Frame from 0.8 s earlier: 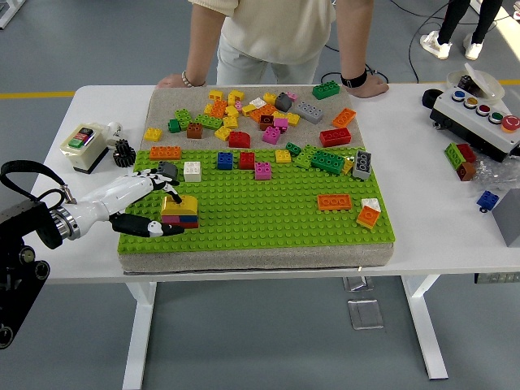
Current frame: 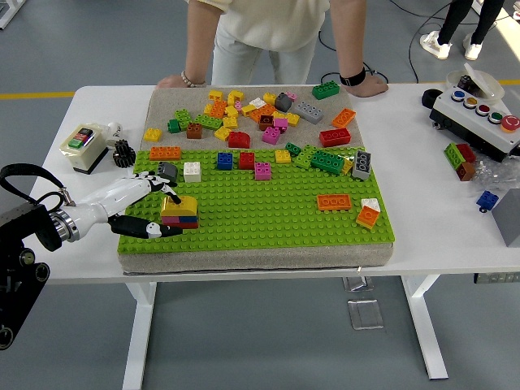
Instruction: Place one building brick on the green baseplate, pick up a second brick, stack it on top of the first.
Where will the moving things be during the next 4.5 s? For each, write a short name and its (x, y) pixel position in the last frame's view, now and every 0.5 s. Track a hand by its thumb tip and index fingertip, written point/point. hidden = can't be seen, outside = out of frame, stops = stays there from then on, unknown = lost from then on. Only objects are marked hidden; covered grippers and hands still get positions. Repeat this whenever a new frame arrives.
white and black robot hand: (182, 232)/(180, 203) (179, 228)/(175, 200) (177, 189)/(175, 158) (164, 144)/(166, 104) (149, 117)/(156, 77) (132, 112)/(141, 78) (130, 126)/(139, 94) (130, 136)/(138, 105) (132, 128)/(141, 98) (132, 114)/(141, 85)
human hand on the left: (180, 89)/(158, 88) (181, 83)/(171, 89) (76, 22)/(70, 28) outside outside outside outside outside outside outside
human hand on the right: (349, 91)/(379, 89) (340, 79)/(351, 86) (215, 46)/(221, 54) outside outside outside outside outside outside outside

